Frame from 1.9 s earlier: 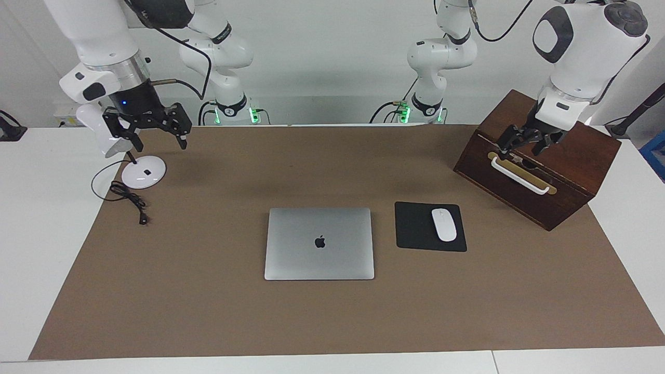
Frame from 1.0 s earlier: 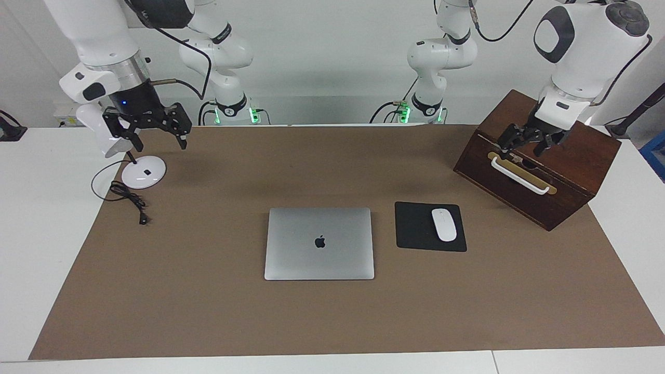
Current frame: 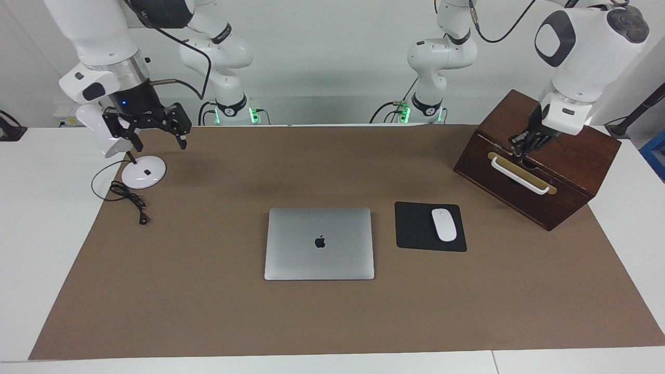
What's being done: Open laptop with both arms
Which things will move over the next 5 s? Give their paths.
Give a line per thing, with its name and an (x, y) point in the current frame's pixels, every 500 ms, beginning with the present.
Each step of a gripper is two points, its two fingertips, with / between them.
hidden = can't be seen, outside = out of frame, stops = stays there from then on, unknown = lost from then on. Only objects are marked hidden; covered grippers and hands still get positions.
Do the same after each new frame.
robot's left gripper: (515, 159)/(517, 158) (491, 166)/(491, 166) (468, 181)/(468, 180) (448, 188)/(448, 188) (413, 204)/(413, 204) (407, 213)/(407, 213) (401, 217)/(401, 217) (387, 218)/(387, 218) (380, 215)/(380, 215) (372, 214)/(372, 213) (365, 213)/(365, 213)
robot's right gripper: (142, 149)/(183, 147) (158, 153)/(171, 152) (159, 153)/(170, 152) (151, 150)/(185, 148) (170, 149)/(212, 142) (187, 161)/(224, 149) (213, 170)/(244, 158) (243, 178)/(264, 166) (273, 191)/(286, 178) (289, 199)/(300, 185) (303, 200)/(312, 186)

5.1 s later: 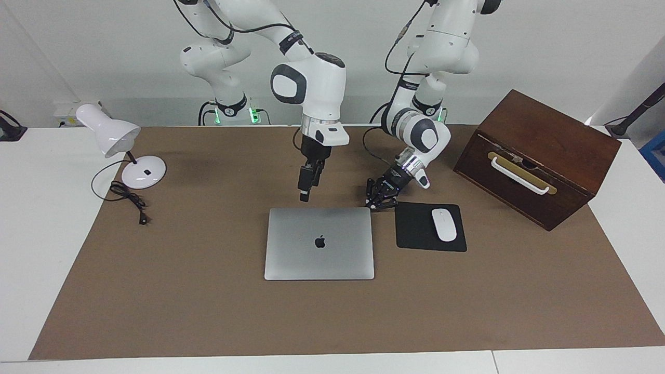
robot's right gripper: (304, 201)/(314, 187) (305, 204)/(315, 190) (311, 204)/(319, 190) (317, 212)/(325, 198) (321, 215)/(327, 202) (319, 219)/(326, 205) (314, 225)/(321, 211) (313, 227)/(320, 213) stops

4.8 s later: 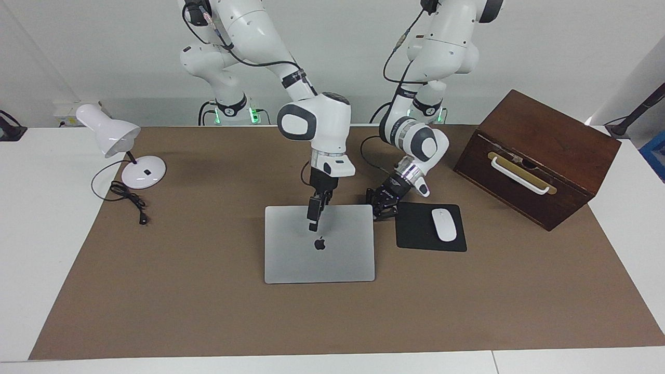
robot's right gripper: (313, 230)/(322, 217) (312, 231)/(321, 218) (310, 231)/(320, 218) (309, 231)/(319, 219) (310, 231)/(319, 220) (310, 233)/(319, 222) (307, 237)/(317, 226) (307, 239)/(317, 229) (309, 241)/(319, 231) (306, 247)/(318, 237) (306, 256)/(319, 246)

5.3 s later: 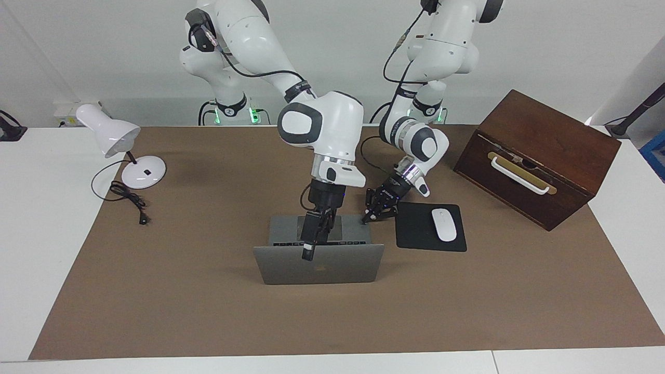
robot's left gripper: (366, 224)/(366, 224) (366, 224)/(366, 224) (366, 224)/(366, 224) (366, 224)/(365, 224) (366, 224)/(366, 224) (375, 230)/(375, 230) (384, 232)/(384, 232) (404, 238)/(404, 238) (426, 244)/(426, 244) (452, 255)/(452, 255) (494, 262)/(494, 261)
robot's right gripper: (307, 259)/(320, 249) (308, 261)/(320, 251) (307, 268)/(320, 257) (280, 268)/(301, 255) (267, 245)/(292, 232) (251, 222)/(282, 210) (222, 199)/(259, 188) (187, 176)/(231, 167) (163, 161)/(208, 154) (137, 143)/(183, 138) (128, 128)/(174, 123)

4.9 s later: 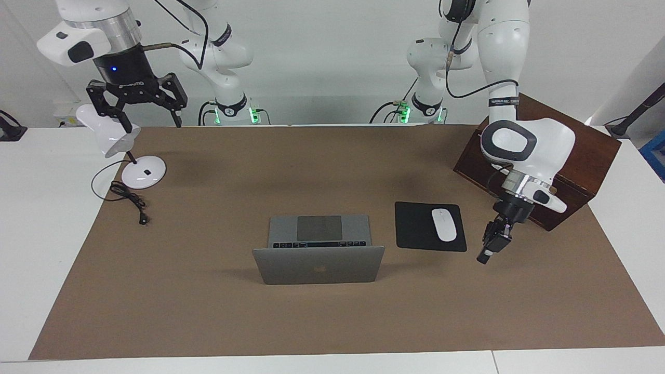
robot's left gripper: (484, 261)/(484, 261) (507, 259)/(507, 259) (520, 245)/(520, 245) (526, 219)/(527, 219) (530, 177)/(530, 177) (526, 151)/(526, 151) (513, 151)/(514, 151) (511, 157)/(527, 154) (504, 157)/(534, 152) (508, 154)/(539, 149) (508, 155)/(540, 151)
robot's right gripper: (131, 130)/(177, 125) (123, 123)/(168, 120) (125, 115)/(170, 111) (130, 129)/(172, 126) (136, 138)/(177, 135) (133, 136)/(174, 133) stops

